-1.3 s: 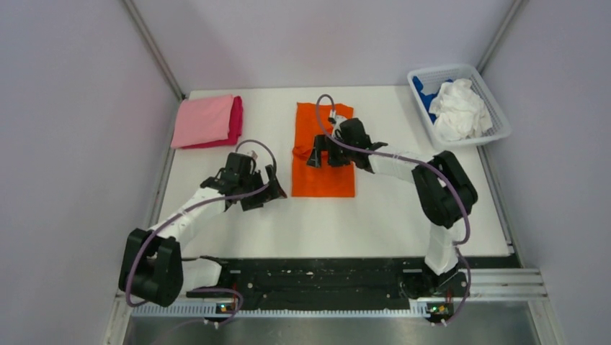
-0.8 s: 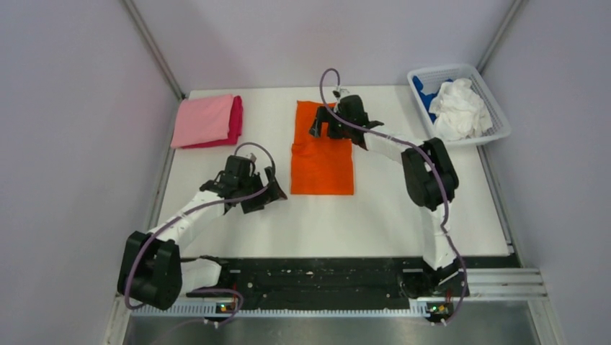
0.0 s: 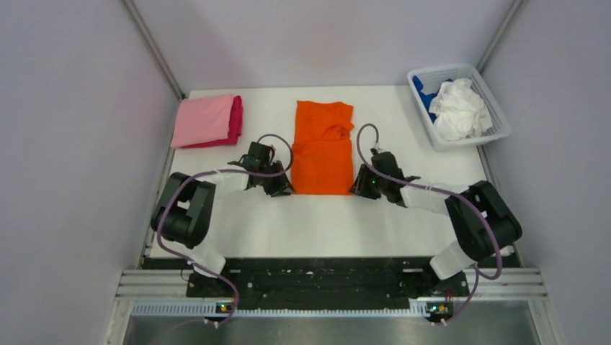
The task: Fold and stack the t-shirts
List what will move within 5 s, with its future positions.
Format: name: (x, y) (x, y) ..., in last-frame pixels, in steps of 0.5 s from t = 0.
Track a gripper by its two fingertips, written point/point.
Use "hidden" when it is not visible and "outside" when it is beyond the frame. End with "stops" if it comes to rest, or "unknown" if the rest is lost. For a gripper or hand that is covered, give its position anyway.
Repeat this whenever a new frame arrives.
orange t-shirt: (323, 148) (322, 160) (322, 184) (323, 189) (325, 183) (325, 182) (328, 183) (322, 171) (260, 132) (234, 104) (221, 109)
robot's left gripper: (290, 193)/(295, 191) (292, 193)/(292, 193) (276, 220)/(276, 220) (285, 173)/(285, 173) (294, 149)/(294, 149) (281, 151)/(303, 143) (296, 180)/(309, 176) (301, 163)/(301, 163) (242, 120)/(243, 120) (219, 90)/(219, 90) (205, 89)/(205, 89)
robot's right gripper: (350, 190)/(356, 192) (349, 194)/(349, 194) (349, 234)/(349, 234) (362, 186)/(362, 186) (365, 163)/(365, 163) (360, 144)/(379, 153) (379, 168)/(400, 175) (391, 170)/(415, 175) (396, 170)/(422, 175) (397, 173)/(422, 179) (399, 173)/(424, 179)

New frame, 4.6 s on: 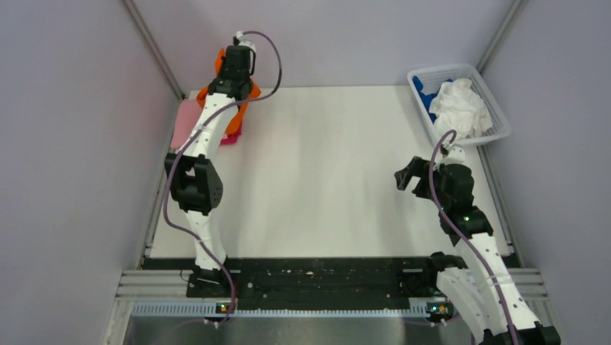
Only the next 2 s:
orange t-shirt: (228, 97) (219, 113) (206, 117) stops
robot's left gripper: (218, 83)/(218, 83) (199, 98)/(200, 99) (170, 108)/(195, 105) (208, 110)/(231, 100) (253, 196)/(275, 189)
robot's right gripper: (397, 173)/(423, 179) (398, 174)/(424, 180) (401, 174)/(427, 182) (403, 172)/(429, 182) (398, 187)/(422, 197)

